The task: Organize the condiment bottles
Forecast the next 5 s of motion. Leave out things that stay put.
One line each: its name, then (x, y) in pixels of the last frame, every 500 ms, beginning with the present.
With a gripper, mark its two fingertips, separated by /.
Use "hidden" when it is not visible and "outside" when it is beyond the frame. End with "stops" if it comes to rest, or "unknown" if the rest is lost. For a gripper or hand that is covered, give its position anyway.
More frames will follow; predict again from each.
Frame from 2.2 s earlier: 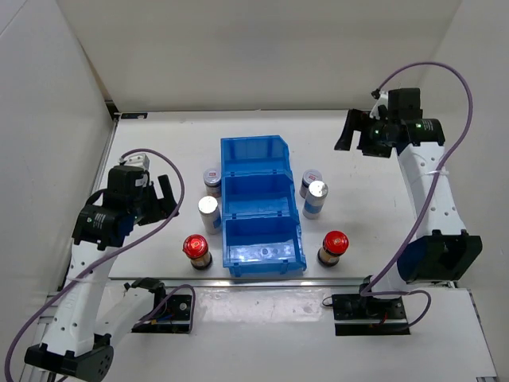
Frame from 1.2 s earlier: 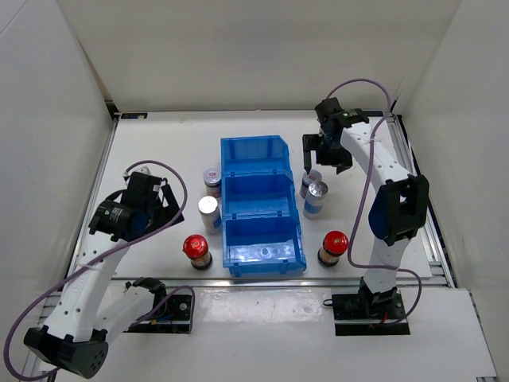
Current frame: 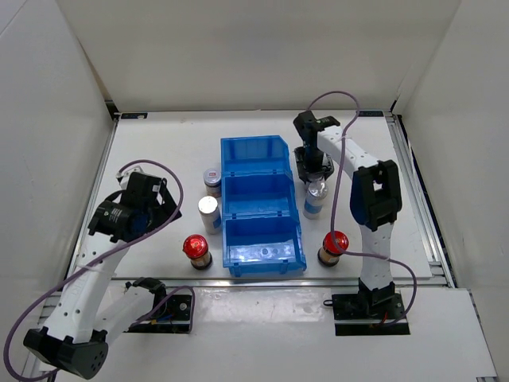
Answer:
short white-lidded jar: (313, 176) hidden hidden (276, 199) stops
robot's left gripper: (147, 228)/(175, 214) (146, 229)/(174, 215) (145, 229)/(172, 215) (144, 229)/(171, 214) (159, 192)/(186, 184) (192, 166)/(216, 163) (194, 173)/(217, 168) (196, 181)/(217, 175) (191, 182)/(213, 175) (181, 188)/(204, 181) (187, 173)/(211, 167)
robot's right gripper: (307, 182)/(324, 179) (275, 167)/(293, 159) (271, 195)/(288, 187) (269, 205)/(289, 197) (269, 199)/(294, 187) (276, 169)/(304, 161) (279, 176)/(306, 168) (283, 177)/(311, 169) (289, 181)/(316, 172) stops

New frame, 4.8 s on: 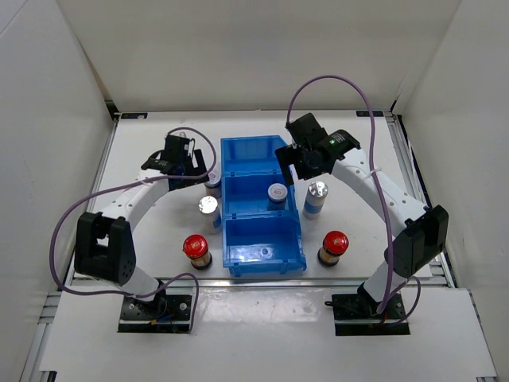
short white-lidded jar: (213, 185) (213, 185) (213, 185) (212, 186) (207, 185) (192, 176) (197, 160) (229, 166) (243, 193) (245, 201) (246, 202)
robot's left gripper: (180, 185)/(204, 179) (192, 176)/(215, 170) (200, 176)/(221, 166) (202, 187)/(220, 175) (199, 190)/(216, 179) (181, 190)/(200, 183) (175, 149)/(196, 142) (222, 157)/(244, 154) (235, 191)/(255, 191) (236, 197)/(255, 196) (236, 197)/(259, 196)
robot's right gripper: (290, 180)/(317, 171) (291, 180)/(318, 170) (292, 180)/(319, 170) (293, 182)/(321, 171) (293, 182)/(320, 172) (292, 182)/(320, 172) (302, 176)/(331, 171) (318, 175)/(349, 176) (311, 182)/(340, 182) (306, 190)/(333, 190) (309, 194)/(331, 194)

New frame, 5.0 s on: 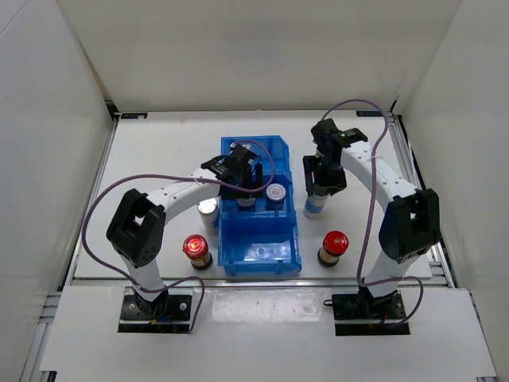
tall silver-capped shaker: (317, 200) (319, 179) (290, 150) (270, 147) (273, 150) stops
tall silver-capped shaker: (210, 215) (210, 215) (210, 215) (210, 215) (210, 215) (210, 215) (204, 195) (216, 136) (239, 153) stops
robot's left gripper: (236, 197)/(260, 195) (235, 169)/(262, 168) (191, 156)/(220, 151) (190, 183)/(217, 178) (195, 197)/(221, 193) (200, 207)/(221, 203) (196, 196)/(215, 194) (204, 128)/(224, 125) (233, 149)/(250, 148) (225, 146)/(250, 144) (188, 136)/(218, 131)
robot's right gripper: (310, 194)/(330, 194) (313, 190)/(331, 189) (293, 126)/(313, 125) (261, 147)/(279, 144) (265, 150)/(282, 147) (266, 151)/(288, 149) (264, 144)/(290, 141) (289, 117)/(321, 117) (319, 137)/(348, 143) (320, 181)/(349, 186) (322, 241)/(352, 244)

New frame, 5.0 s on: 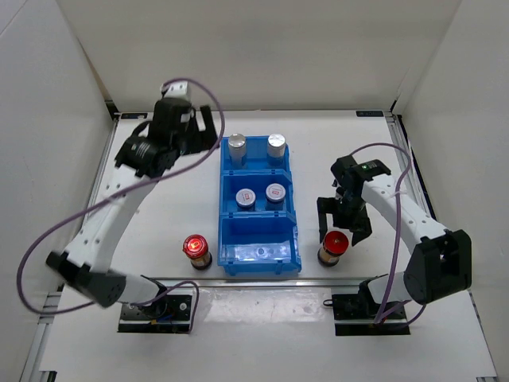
red-lidded sauce jar: (333, 248) (326, 230) (305, 210) (279, 236) stops
red-lidded sauce jar: (197, 251) (197, 251) (197, 251) (198, 252) (203, 252) (205, 238) (237, 216) (237, 240) (241, 238) stops
robot's left gripper: (186, 143)/(216, 137) (174, 218)/(202, 214) (178, 227)/(206, 226) (186, 239)/(213, 238) (192, 244)/(215, 243) (192, 221)/(215, 219) (228, 208)/(251, 210) (232, 226)/(254, 231) (235, 166)/(265, 170) (135, 158)/(164, 147) (127, 184)/(152, 167)
robot's right gripper: (321, 241)/(351, 244) (324, 242)/(346, 243) (286, 209)/(307, 205) (267, 236)/(287, 226) (271, 239)/(294, 228) (264, 216)/(292, 205) (285, 192)/(316, 187) (298, 202)/(329, 200) (301, 199)/(332, 196) (314, 185)/(346, 182) (329, 193)/(362, 190)

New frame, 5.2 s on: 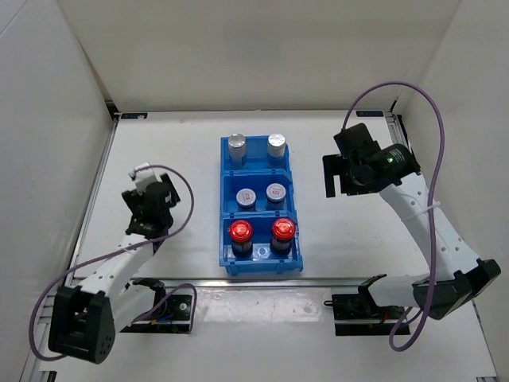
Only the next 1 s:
robot's left gripper: (139, 200)/(164, 189) (145, 193)/(170, 187) (155, 188)/(179, 186)
robot's right gripper: (333, 192)/(366, 188) (330, 185)/(363, 180) (324, 178)/(356, 174)

